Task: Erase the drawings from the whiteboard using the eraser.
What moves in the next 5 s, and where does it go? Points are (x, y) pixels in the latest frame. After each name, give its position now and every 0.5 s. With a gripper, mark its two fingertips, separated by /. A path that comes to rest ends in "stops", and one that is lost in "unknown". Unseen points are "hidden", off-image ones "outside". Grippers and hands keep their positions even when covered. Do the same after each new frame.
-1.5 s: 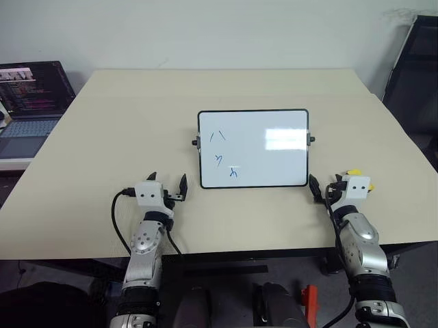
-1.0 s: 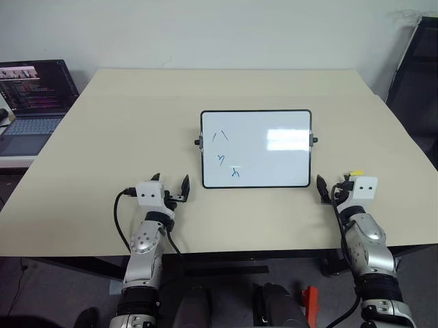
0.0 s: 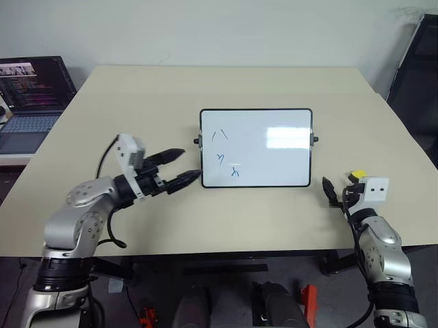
yellow and black eraser: (361, 180) (361, 180) (361, 180) (361, 180) (361, 180) (361, 180) (362, 180) (361, 153) (316, 113) (249, 125) (229, 127)
left gripper: (185, 150)/(203, 171) (217, 157)/(232, 181) (248, 165)/(262, 191) (267, 168)/(280, 196) (265, 168)/(278, 196) (263, 169)/(277, 197) (263, 169)/(277, 197) (239, 162)/(253, 189) (178, 155)/(197, 180) (159, 161)/(180, 184) (160, 162)/(181, 184)
right gripper: (323, 177)/(349, 176) (335, 177)/(358, 174) (347, 177)/(367, 171) (354, 178)/(372, 171) (352, 181)/(371, 174) (353, 182)/(370, 175) (358, 182)/(369, 177) (356, 157)/(367, 151) (309, 119)/(322, 109) (242, 132)/(252, 119) (224, 133)/(231, 120)

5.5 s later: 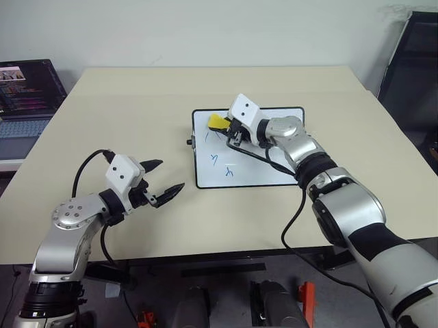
yellow and black eraser: (223, 125) (219, 135) (221, 134) (224, 127) (226, 134) (241, 142) (276, 137) (288, 130) (285, 128) (236, 148) (236, 144)
left gripper: (163, 161)/(185, 183) (165, 161)/(187, 183) (165, 160)/(187, 182) (166, 159)/(187, 181) (169, 159)/(190, 180) (170, 158)/(190, 180) (168, 155)/(189, 179) (168, 158)/(188, 181) (168, 158)/(188, 181) (155, 154)/(176, 177) (144, 142)/(167, 166)
right gripper: (219, 131)/(225, 118) (216, 141)/(222, 128) (218, 141)/(223, 128) (221, 133)/(227, 120) (222, 140)/(228, 127) (236, 147)/(242, 135) (270, 143)/(279, 131) (282, 137)/(292, 124) (279, 135)/(289, 123) (231, 156)/(237, 141) (231, 151)/(237, 137)

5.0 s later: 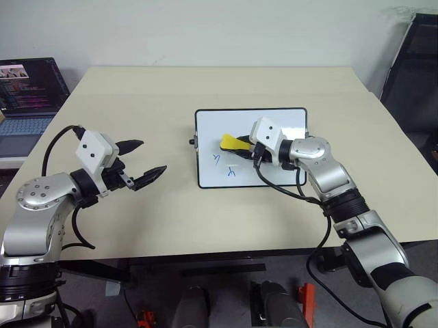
yellow and black eraser: (236, 144) (228, 146) (225, 137) (222, 150) (223, 158) (224, 161) (224, 160) (229, 142) (251, 123) (306, 124) (307, 126)
left gripper: (144, 142)/(167, 166) (146, 142)/(168, 167) (148, 146)/(169, 170) (151, 150)/(170, 175) (152, 150)/(171, 175) (152, 150)/(171, 175) (151, 149)/(170, 174) (155, 148)/(173, 173) (155, 149)/(174, 175) (158, 151)/(177, 176) (163, 150)/(179, 175)
right gripper: (231, 151)/(237, 137) (223, 152)/(229, 139) (220, 143)/(226, 130) (218, 156)/(222, 143) (221, 164)/(222, 151) (222, 167)/(223, 154) (222, 166)/(222, 153) (227, 149)/(228, 136) (246, 130)/(253, 116) (300, 132)/(310, 118) (300, 133)/(311, 120)

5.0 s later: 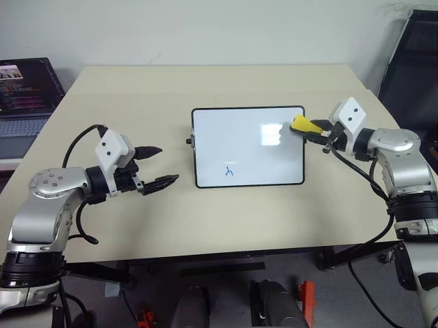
yellow and black eraser: (307, 126) (286, 134) (250, 150) (236, 158) (233, 170) (241, 185) (279, 148) (344, 118) (372, 166) (374, 170) hidden
left gripper: (163, 150)/(179, 175) (165, 150)/(181, 176) (167, 151)/(183, 176) (166, 153)/(182, 178) (165, 153)/(181, 179) (165, 153)/(181, 178) (172, 151)/(187, 177) (211, 156)/(224, 184) (257, 166)/(268, 197) (245, 169)/(259, 195) (201, 165)/(221, 180)
right gripper: (300, 133)/(311, 120) (280, 141)/(289, 128) (245, 157)/(251, 144) (233, 164)/(236, 151) (230, 176)/(232, 163) (237, 191)/(239, 178) (275, 155)/(281, 143) (340, 124)/(352, 116) (367, 168)/(378, 164) (361, 170)/(374, 168) (342, 167)/(359, 166)

